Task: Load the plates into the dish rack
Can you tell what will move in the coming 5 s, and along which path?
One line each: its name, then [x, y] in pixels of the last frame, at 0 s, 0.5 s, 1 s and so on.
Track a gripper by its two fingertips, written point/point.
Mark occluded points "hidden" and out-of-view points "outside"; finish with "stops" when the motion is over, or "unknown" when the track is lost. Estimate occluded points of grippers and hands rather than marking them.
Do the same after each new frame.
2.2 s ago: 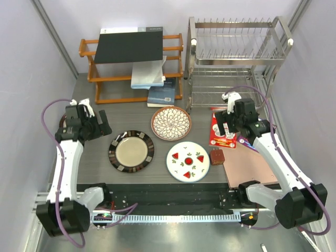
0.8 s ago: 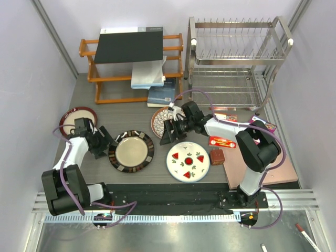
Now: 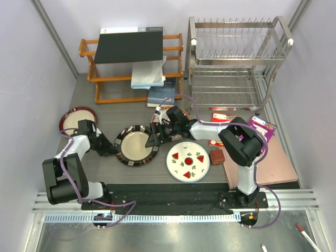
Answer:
robot's left gripper: [116, 153]/[117, 152] [115, 152]/[116, 151] [118, 154]/[124, 146] [127, 144]/[127, 142] [119, 146]/[120, 145] [122, 146]/[123, 145] [124, 146]/[124, 145] [123, 142]/[123, 141] [122, 135]/[122, 135] [126, 138]/[126, 138] [127, 137]/[127, 137]
robot's right gripper: [146, 146]/[156, 144] [148, 146]/[158, 144] [152, 148]/[161, 145] [159, 144]/[170, 145] [148, 141]/[158, 142] [140, 143]/[149, 145] [142, 143]/[150, 145] [143, 143]/[151, 144] [143, 141]/[152, 142] [146, 133]/[152, 134] [150, 138]/[150, 138]

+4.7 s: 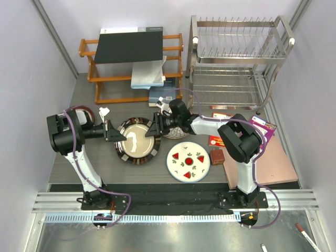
dark striped-rim plate: [137, 141] [147, 144] [155, 118] [200, 49] [251, 10] [275, 10] [282, 13] [279, 18] [283, 16] [283, 20] [279, 25]
robot's left gripper: [127, 138]/[127, 138] [125, 134]/[125, 132] [113, 115]/[115, 120] [111, 78]/[116, 83] [105, 78]/[121, 78] [117, 98]/[133, 95] [119, 101]/[135, 98] [120, 100]/[136, 97] [121, 101]/[136, 97] stops
robot's right gripper: [146, 136]/[150, 136] [156, 142]/[157, 141] [169, 113]/[170, 112] [214, 43]/[216, 42] [261, 15]/[264, 15] [304, 12]/[307, 12] [294, 16]/[296, 16] [289, 21]/[292, 21] [293, 19]/[295, 19] [289, 26]/[292, 26] [285, 29]/[290, 29]

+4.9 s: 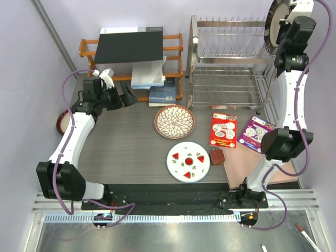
white watermelon-pattern plate: [188, 162] [188, 162] [188, 162] [188, 162] [188, 162] [187, 162] [171, 158] [165, 157] stops
robot's left gripper: [122, 103]/[137, 99] [120, 108]/[135, 103] [110, 114]/[124, 107] [141, 145]/[150, 140] [163, 152]/[167, 151] [167, 154]/[170, 154] [150, 151]/[153, 150] [142, 157]/[149, 155] [146, 159]/[149, 158] stops
robot's right gripper: [287, 29]/[289, 29] [288, 23]/[301, 23] [311, 11]/[330, 14] [237, 92]/[248, 92] [227, 110]/[237, 109] [226, 117]/[237, 116] [207, 134]/[217, 132] [190, 145]/[199, 144] [184, 148]/[192, 149] [177, 152]/[182, 153] [177, 153]/[180, 154]

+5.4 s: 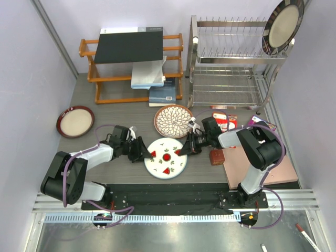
white watermelon-pattern plate: [166, 159] [173, 121] [180, 81] [228, 11] [266, 0] [274, 5] [273, 13] [273, 20] [273, 25] stops
robot's left gripper: [147, 160]/[152, 157] [138, 144]/[152, 142] [114, 99]/[133, 103] [126, 104]/[143, 103] [130, 104]/[146, 102] [132, 106]/[147, 103] [132, 107]/[148, 104] [133, 107]/[148, 104] [133, 107]/[148, 105] [135, 113]/[150, 111] [150, 126]/[162, 123]
robot's right gripper: [179, 155]/[179, 155] [183, 146]/[183, 146] [195, 85]/[196, 84] [241, 7]/[245, 6] [285, 4]/[288, 4] [286, 7]/[289, 7] [280, 17]/[283, 17] [281, 19]/[284, 19] [278, 29]/[280, 29] [267, 20]/[284, 19] [276, 15]/[295, 15]

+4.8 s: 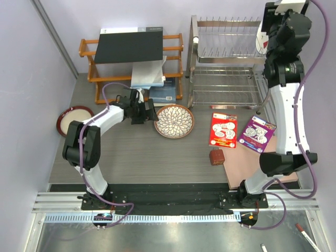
orange-rimmed floral plate: [174, 122] [174, 122] [174, 122] [171, 132] [170, 139] [171, 141] [173, 143] [185, 110] [242, 23] [267, 13] [272, 12]
robot's left gripper: [145, 122]/[158, 119] [151, 127]/[162, 123] [157, 130]/[160, 128] [153, 139]/[154, 139] [153, 144]/[154, 144] [154, 143]/[154, 143] [144, 139]/[155, 136] [118, 123]/[134, 119] [119, 133]/[133, 126] [121, 132]/[134, 124] [121, 134]/[135, 125]
robot's right gripper: [273, 11]/[292, 10] [254, 49]/[268, 49] [213, 115]/[221, 115] [195, 136]/[203, 137] [184, 137]/[190, 139] [177, 139]/[182, 140] [183, 141]/[184, 141] [194, 108]/[196, 107] [261, 23]/[264, 22] [282, 15]/[286, 15] [289, 17]/[292, 17]

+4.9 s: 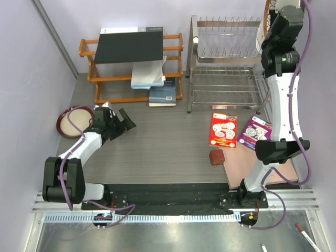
orange-rimmed floral plate: [273, 11] [266, 20] [265, 24] stops
red-rimmed cream plate: [76, 121] [76, 121] [76, 121] [76, 121] [76, 121] [76, 121] [76, 120] [78, 119] [105, 130] [141, 139] [152, 142]
robot's left gripper: [121, 133]/[135, 125] [122, 135]/[135, 126] [122, 135]/[135, 127] [121, 135]/[135, 126] [102, 108]/[119, 103] [88, 124]/[104, 119] [89, 127]/[104, 123] [93, 126]/[109, 123] [120, 132]/[136, 133] [155, 147]/[168, 157] [143, 133]/[159, 138]
robot's right gripper: [289, 17]/[293, 17] [280, 24]/[283, 24] [276, 28]/[278, 28] [266, 27]/[281, 27] [268, 18]/[289, 18] [241, 53]/[256, 51] [222, 77]/[234, 76] [219, 84]/[230, 83] [219, 90]/[230, 89] [222, 98]/[233, 97] [203, 126]/[211, 124]

